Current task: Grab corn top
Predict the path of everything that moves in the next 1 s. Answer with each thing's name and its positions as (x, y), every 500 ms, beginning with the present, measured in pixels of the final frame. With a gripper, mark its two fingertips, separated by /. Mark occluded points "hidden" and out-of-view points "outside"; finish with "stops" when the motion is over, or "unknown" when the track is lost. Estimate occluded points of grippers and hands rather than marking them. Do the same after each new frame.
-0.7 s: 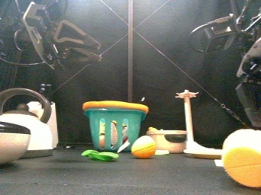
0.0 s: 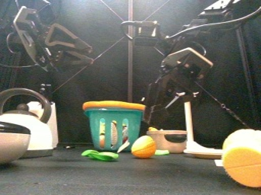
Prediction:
right gripper: (144, 121)/(148, 124) (138, 143)/(143, 151) (138, 145)/(141, 153)

